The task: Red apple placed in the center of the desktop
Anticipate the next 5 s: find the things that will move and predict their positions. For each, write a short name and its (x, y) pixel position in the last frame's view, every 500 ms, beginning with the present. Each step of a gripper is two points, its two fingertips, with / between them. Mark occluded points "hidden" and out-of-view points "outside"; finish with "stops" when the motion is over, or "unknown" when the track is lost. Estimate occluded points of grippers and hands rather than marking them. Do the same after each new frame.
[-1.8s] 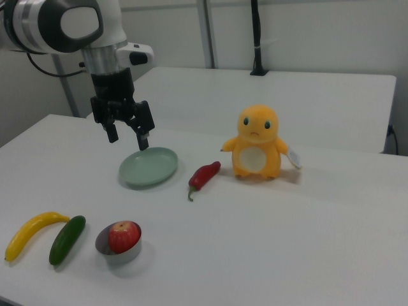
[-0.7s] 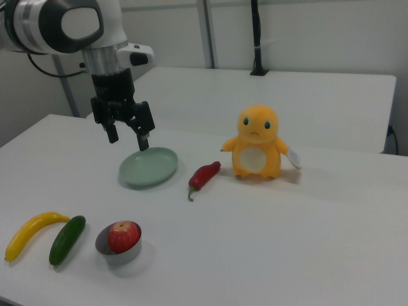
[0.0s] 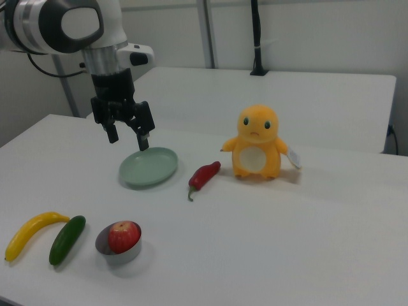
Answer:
gripper: (144, 149)/(117, 142) (144, 149)/(116, 142) (141, 154)/(113, 148) (131, 179)/(98, 175) (136, 207)/(101, 206) (138, 222)/(105, 222) (135, 226)/(104, 226) (135, 229)/(106, 229) (135, 232)/(107, 231) (135, 235)/(108, 234) (134, 235)/(110, 234)

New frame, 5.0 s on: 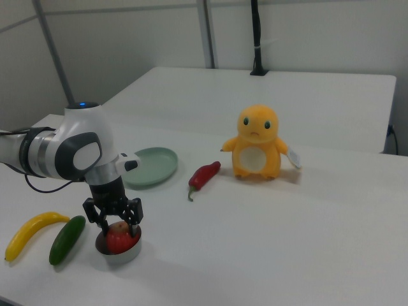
red apple: (122, 238) (115, 216) (115, 184) (129, 176) (145, 173) (155, 178) (160, 181) (162, 183) stops
gripper: (134, 235)/(109, 234) (127, 214)/(102, 213) (125, 177)/(101, 176) (134, 168)/(113, 164) (153, 169)/(134, 164) (164, 179)/(146, 174) (169, 183)/(152, 178) (170, 183)/(150, 177) (172, 181)/(149, 175) (161, 162)/(137, 156) (140, 144)/(115, 138)

